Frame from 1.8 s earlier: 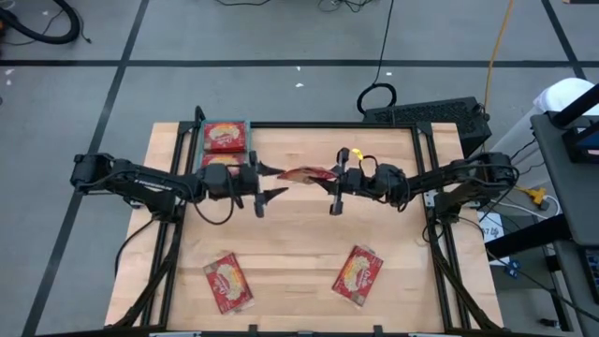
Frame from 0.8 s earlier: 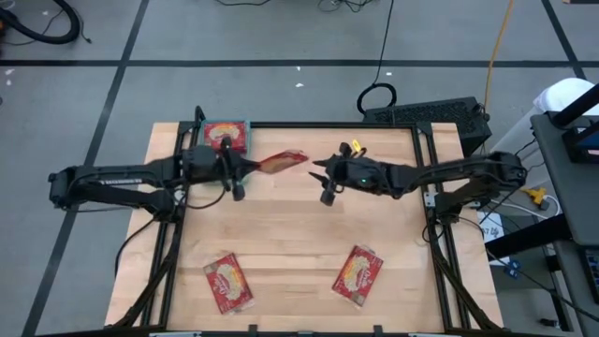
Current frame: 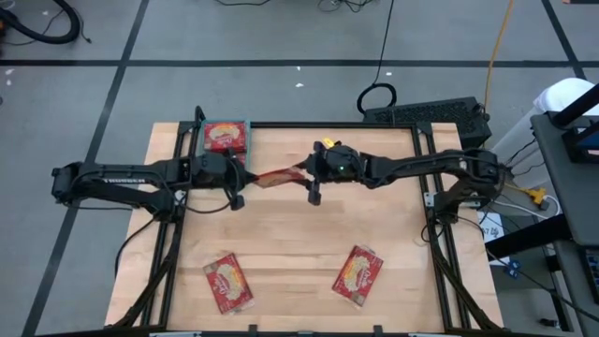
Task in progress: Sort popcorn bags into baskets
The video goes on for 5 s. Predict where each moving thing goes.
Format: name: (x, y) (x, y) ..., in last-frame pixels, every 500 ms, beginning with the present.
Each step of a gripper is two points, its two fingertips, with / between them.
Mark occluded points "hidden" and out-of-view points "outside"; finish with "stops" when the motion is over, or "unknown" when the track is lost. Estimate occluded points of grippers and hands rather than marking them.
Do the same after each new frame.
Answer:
red popcorn bag: (278, 177) (278, 178) (282, 179) (280, 180) (248, 172) (216, 165) (216, 168) (218, 167) stops
robot's left gripper: (258, 177)/(258, 178) (261, 177)/(262, 182) (254, 168)/(257, 179) (264, 177)/(265, 182) (246, 176)/(246, 177) (203, 166)/(204, 167) (208, 173)/(208, 174) (210, 173)/(211, 174) (206, 168)/(211, 172) stops
robot's right gripper: (291, 179)/(292, 168) (286, 180)/(286, 178) (296, 179)/(296, 178) (291, 180)/(291, 179) (292, 183)/(293, 178) stops

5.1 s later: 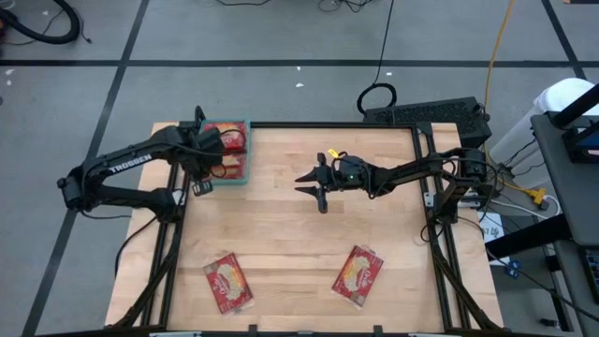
robot's left gripper: (204, 173)/(205, 175) (206, 167)/(207, 172) (211, 168)/(212, 172) (207, 157)/(209, 163) (214, 169)/(215, 170) (211, 164)/(211, 171) (219, 144)/(222, 153) (220, 161)/(221, 164) (225, 162)/(226, 163) (252, 166)/(253, 167) (283, 196)/(283, 196)
robot's right gripper: (295, 188)/(295, 181) (295, 190)/(295, 184) (295, 190)/(295, 184) (295, 190)/(295, 184) (295, 190)/(295, 184) (295, 190)/(295, 183) (295, 190)/(295, 183) (295, 192)/(294, 186) (295, 192)/(295, 186) (326, 229)/(326, 223) (358, 254)/(359, 244)

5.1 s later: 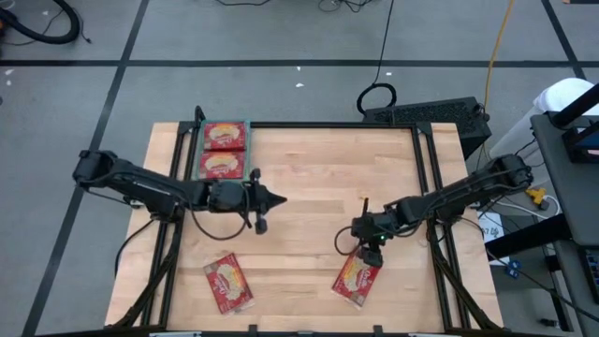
red popcorn bag: (358, 275) (358, 275) (357, 273) (343, 238) (340, 223) (338, 213) (328, 206) (311, 201) (295, 197) (298, 196) (302, 195)
robot's left gripper: (286, 199)/(286, 200) (292, 201)/(292, 203) (292, 197)/(292, 199) (292, 193)/(293, 195) (304, 197)/(306, 202) (320, 203)/(324, 216) (324, 199)/(324, 200) (303, 189)/(303, 190) (286, 193)/(287, 194) (286, 188)/(287, 193) (278, 188)/(281, 198)
robot's right gripper: (358, 256)/(359, 245) (358, 255)/(359, 244) (357, 244)/(357, 242) (337, 211)/(337, 211) (332, 193)/(332, 193) (331, 185)/(331, 185) (331, 187)/(331, 187) (333, 177)/(335, 166) (305, 191)/(306, 179) (303, 188)/(303, 187) (312, 192)/(312, 191)

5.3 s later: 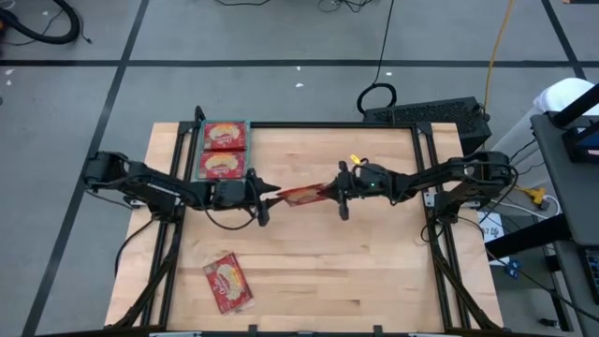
red popcorn bag: (304, 195) (300, 188) (278, 168) (236, 133) (225, 132) (225, 134) (226, 128) (225, 134) stops
robot's left gripper: (281, 189)/(284, 198) (286, 184)/(287, 193) (270, 169)/(271, 170) (219, 130)/(220, 130) (213, 130)/(214, 130) (213, 130)/(217, 133) (208, 118)/(216, 125) (210, 123)/(220, 129) (210, 144)/(215, 146) (214, 128)/(219, 130) (224, 128)/(228, 131)
robot's right gripper: (316, 193)/(316, 192) (314, 189)/(314, 188) (314, 181)/(316, 173) (315, 185)/(317, 174) (315, 192)/(316, 181) stops

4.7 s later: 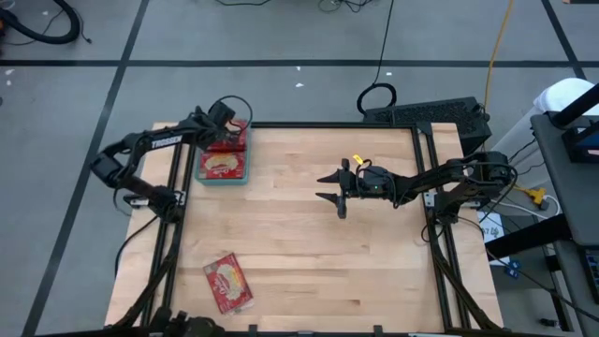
red popcorn bag: (228, 283) (228, 283) (228, 283) (228, 283) (228, 283) (240, 267) (253, 241) (261, 189) (264, 192) (267, 194) (270, 194)
robot's left gripper: (213, 127)/(218, 129) (239, 150)/(242, 154) (238, 220)/(239, 225) (222, 245)/(224, 259) (228, 253)/(229, 263) (234, 254)/(234, 254) (258, 218)/(258, 218) (262, 187)/(262, 187) (263, 195)/(263, 195) (264, 197)/(264, 197) (262, 192)/(263, 195)
robot's right gripper: (315, 193)/(317, 182) (316, 194)/(317, 183) (316, 208)/(317, 197) (317, 220)/(317, 208) (316, 212)/(316, 200) (315, 211)/(316, 199) (313, 203)/(316, 192) (309, 200)/(315, 183) (298, 192)/(298, 175) (278, 192)/(275, 179) (283, 191)/(283, 190)

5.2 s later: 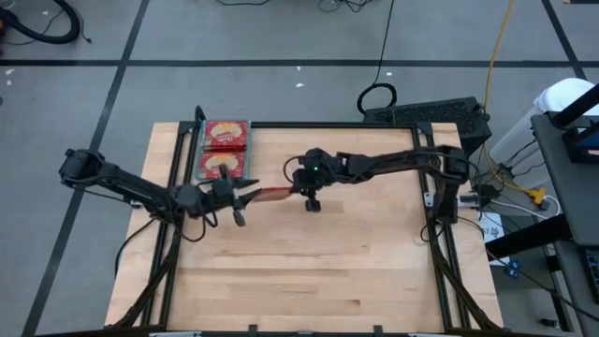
red popcorn bag: (271, 195) (279, 200) (284, 200) (274, 196) (239, 178) (218, 164) stops
robot's left gripper: (260, 182)/(262, 190) (271, 181)/(275, 194) (280, 192)/(283, 203) (274, 196)/(274, 198) (228, 173)/(229, 175) (210, 161)/(211, 163) (215, 162)/(217, 163) (212, 159)/(214, 161) (200, 145)/(207, 153) (212, 144)/(218, 150) (236, 169)/(237, 170)
robot's right gripper: (289, 191)/(289, 191) (301, 199)/(301, 199) (304, 199)/(304, 199) (304, 200)/(303, 198) (308, 196)/(308, 188) (307, 196)/(307, 188) (306, 196)/(307, 188) (307, 196)/(307, 189) (307, 196)/(307, 189) (307, 198)/(308, 191) (310, 191)/(310, 189)

